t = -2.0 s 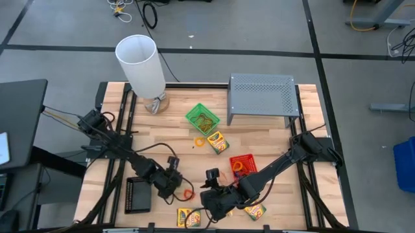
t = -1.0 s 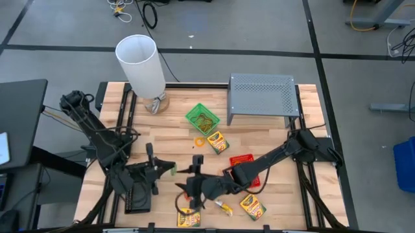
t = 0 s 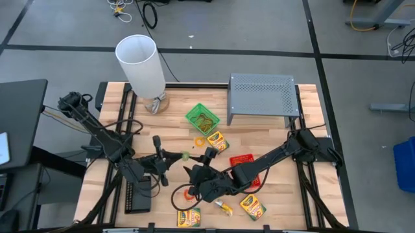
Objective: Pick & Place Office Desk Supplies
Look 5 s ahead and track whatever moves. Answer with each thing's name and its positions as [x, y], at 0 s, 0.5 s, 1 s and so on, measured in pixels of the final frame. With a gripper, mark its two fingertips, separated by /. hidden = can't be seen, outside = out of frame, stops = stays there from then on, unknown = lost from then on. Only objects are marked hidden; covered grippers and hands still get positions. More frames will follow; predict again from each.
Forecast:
robot's left gripper: [183, 154]/[184, 155] [187, 148]/[187, 148] [191, 148]/[191, 148] [191, 150]/[191, 151] [191, 152]/[191, 152] [191, 160]/[191, 161] [186, 158]/[185, 169] [184, 162]/[182, 173] [186, 164]/[184, 174] [185, 179]/[180, 189] [190, 184]/[185, 193]
robot's right gripper: [184, 166]/[188, 156] [186, 166]/[191, 157] [189, 164]/[194, 155] [189, 157]/[194, 149] [185, 158]/[188, 152] [189, 158]/[189, 157] [196, 159]/[196, 158] [235, 161]/[235, 161] [245, 175]/[246, 170] [244, 175]/[246, 165] [234, 174]/[236, 165]

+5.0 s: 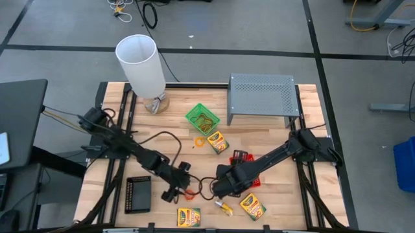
red coil hair tie: [189, 194] [189, 194] [190, 191] [191, 178] [187, 170] [190, 170] [193, 169] stops
robot's left gripper: [190, 185]/[185, 194] [194, 187]/[190, 195] [194, 186]/[194, 186] [192, 174]/[192, 174] [190, 165]/[190, 165] [195, 164]/[195, 165] [198, 165]/[198, 166] [198, 166]/[198, 167] [198, 166]/[197, 167] [198, 165]/[197, 168] [197, 162]/[194, 169]
robot's right gripper: [234, 175]/[236, 165] [235, 173]/[237, 163] [234, 173]/[237, 164] [227, 172]/[230, 163] [206, 179]/[208, 170] [200, 181]/[200, 173] [198, 174]/[197, 166] [197, 169]/[196, 162] [195, 168]/[195, 167] [195, 170]/[195, 169] [195, 171]/[195, 171]

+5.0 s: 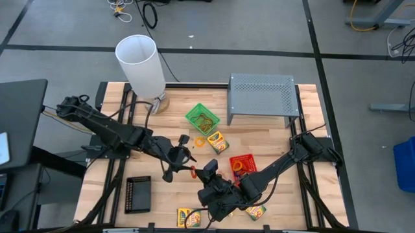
robot's left gripper: [197, 162]/[194, 169] [195, 160]/[189, 171] [195, 159]/[190, 171] [195, 159]/[190, 170] [195, 159]/[190, 171] [195, 159]/[190, 171] [191, 159]/[186, 170] [184, 156]/[180, 167] stops
robot's right gripper: [195, 171]/[195, 171] [200, 173]/[200, 173] [218, 175]/[218, 175] [237, 175]/[237, 175] [246, 173]/[246, 173] [242, 174]/[242, 171] [243, 176]/[243, 166] [232, 176]/[233, 166] [221, 188]/[220, 177] [219, 186]/[220, 176] [220, 183]/[221, 174]

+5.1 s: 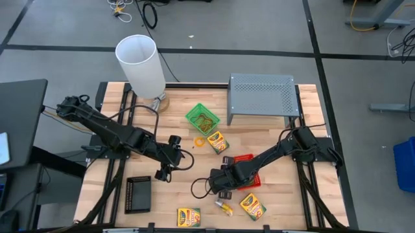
robot's left gripper: [185, 158]/[181, 169] [185, 158]/[181, 169] [195, 169]/[190, 181] [182, 145]/[179, 157] [170, 133]/[169, 145] [171, 129]/[171, 140] [173, 124]/[174, 134] [181, 130]/[180, 139] [185, 133]/[184, 142] [191, 140]/[190, 148] [195, 142]/[193, 150]
robot's right gripper: [221, 182]/[222, 174] [217, 181]/[217, 181] [190, 176]/[190, 176] [186, 174]/[186, 174] [185, 143]/[185, 143] [199, 115]/[199, 115] [204, 117]/[204, 117] [204, 123]/[204, 118] [199, 124]/[200, 115] [199, 116]/[201, 106] [212, 116]/[214, 107]

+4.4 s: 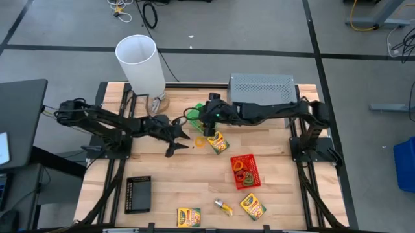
yellow-orange coil hair tie: [200, 141] [200, 141] [200, 141] [200, 141] [200, 141] [197, 139] [187, 142] [184, 149] [192, 151] [198, 150] [200, 152]
robot's left gripper: [190, 139]/[189, 147] [195, 142]/[193, 150] [198, 142]/[196, 150] [198, 142]/[197, 148] [197, 146]/[197, 147] [197, 143]/[197, 143] [186, 146]/[185, 147] [180, 155]/[180, 155] [190, 155]/[190, 155] [197, 154]/[197, 155] [197, 154]/[197, 154]
robot's right gripper: [198, 117]/[199, 108] [210, 115]/[212, 106] [216, 112]/[219, 103] [223, 106]/[226, 97] [223, 113]/[225, 104] [222, 119]/[224, 109] [207, 140]/[205, 130] [203, 149]/[200, 138] [203, 154]/[199, 144] stops

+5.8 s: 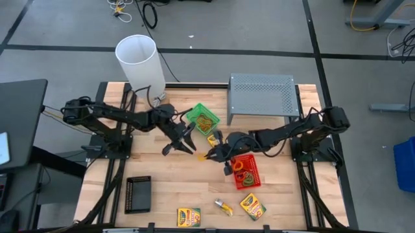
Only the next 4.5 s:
yellow-orange coil hair tie: [202, 157] [225, 161] [240, 169] [243, 171] [244, 173] [244, 173] hidden [244, 173] stops
robot's left gripper: [196, 150]/[193, 154] [196, 145]/[193, 149] [197, 143]/[194, 147] [197, 142]/[194, 146] [192, 152]/[189, 155] [184, 146]/[181, 151] [174, 146]/[173, 151] [166, 152]/[165, 156] [143, 171]/[142, 173] [137, 186]/[137, 186]
robot's right gripper: [205, 158]/[205, 158] [226, 162]/[226, 162] [242, 169]/[242, 169] [246, 172]/[246, 168] [246, 173]/[247, 165] [240, 168]/[240, 159] [229, 162]/[229, 153] [224, 151]/[225, 142] [223, 149]/[224, 140] [223, 147]/[225, 138]

